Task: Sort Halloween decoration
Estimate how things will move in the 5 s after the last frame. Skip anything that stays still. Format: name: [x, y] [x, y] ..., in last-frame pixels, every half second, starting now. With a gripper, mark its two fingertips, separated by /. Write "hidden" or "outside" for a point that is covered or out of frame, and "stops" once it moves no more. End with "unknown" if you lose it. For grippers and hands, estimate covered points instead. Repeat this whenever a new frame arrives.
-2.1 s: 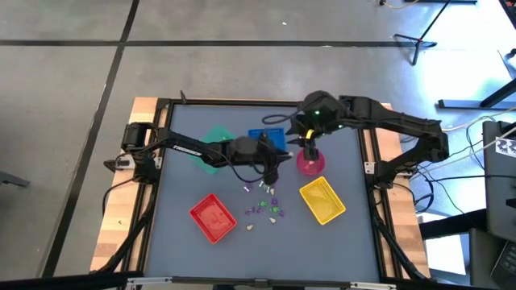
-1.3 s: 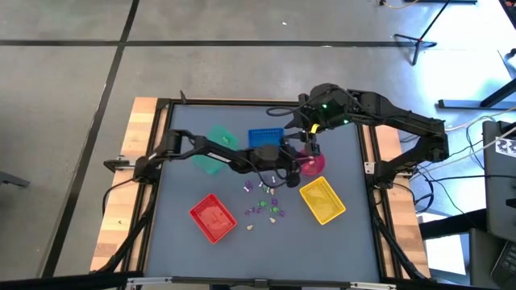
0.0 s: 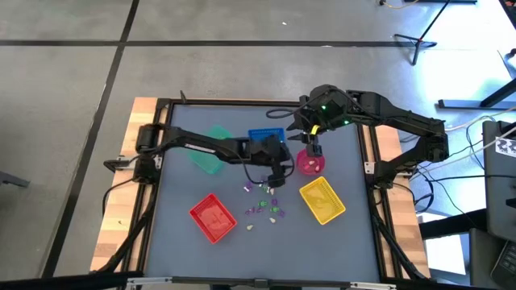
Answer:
robot's left gripper: [291, 158]/[292, 168] [263, 166]/[261, 175] [257, 174]/[251, 182] [255, 178]/[249, 185] [252, 181]/[246, 187] [252, 179]/[246, 186] [253, 179]/[247, 186] [250, 180]/[244, 187] [251, 181]/[246, 187] stops

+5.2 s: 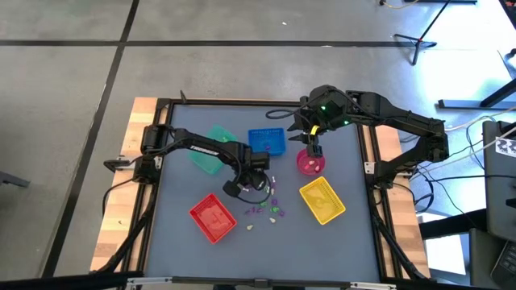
robot's left gripper: [248, 183]/[248, 183] [258, 166]/[258, 167] [269, 143]/[269, 143] [271, 141]/[271, 143] [270, 137]/[270, 145] [272, 146]/[272, 156] [262, 168]/[262, 178] [249, 182]/[248, 192] [243, 186]/[243, 195] stops
robot's right gripper: [289, 139]/[288, 131] [288, 139]/[288, 131] [289, 139]/[288, 131] [288, 139]/[288, 131] [288, 139]/[288, 131] [288, 139]/[287, 131] [289, 140]/[288, 132] [290, 146]/[289, 139] [284, 158]/[283, 152] [280, 160]/[279, 153] [280, 160]/[279, 153]

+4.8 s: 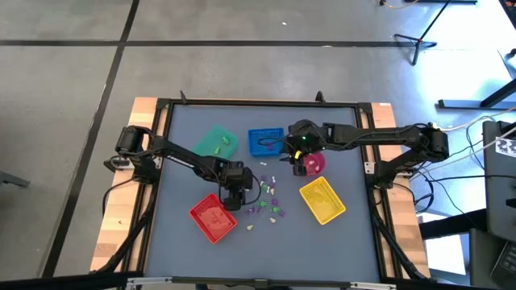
small white bone: [246, 189] [248, 189] [248, 189] [248, 189] [251, 189] [254, 188] [258, 187] hidden [277, 161] stops
robot's left gripper: [245, 186]/[244, 195] [245, 185]/[245, 192] [245, 188]/[245, 192] [245, 189]/[245, 191] [245, 189]/[245, 190] [247, 190]/[247, 190] [256, 188]/[256, 189] [265, 168]/[265, 169] [270, 160]/[270, 161] [275, 159]/[275, 160] [275, 159]/[275, 160]

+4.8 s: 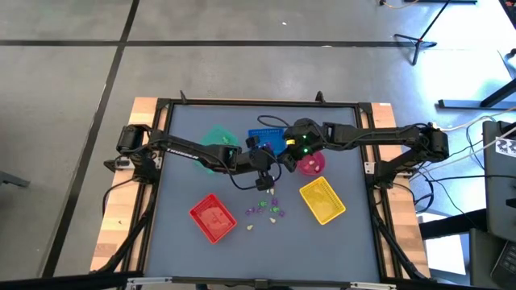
small white bone: [277, 160] [277, 160] [277, 160] [277, 160] [277, 160] [279, 162] [287, 168] hidden hidden hidden [313, 207]
robot's left gripper: [275, 159]/[275, 160] [275, 159]/[275, 160] [275, 159]/[275, 160] [275, 159]/[275, 160] [275, 158]/[276, 161] [274, 159]/[276, 166] [272, 160]/[274, 167] [270, 161]/[272, 168] [265, 177]/[265, 183] [261, 196]/[259, 203] [255, 191]/[255, 198]
robot's right gripper: [275, 161]/[277, 157] [275, 161]/[277, 157] [276, 160]/[277, 158] [276, 159]/[276, 159] [276, 159]/[276, 159] [276, 159]/[276, 159] [294, 173]/[295, 173] [315, 191]/[315, 191] [315, 191]/[315, 190] [314, 189]/[315, 186] [313, 190]/[315, 184]

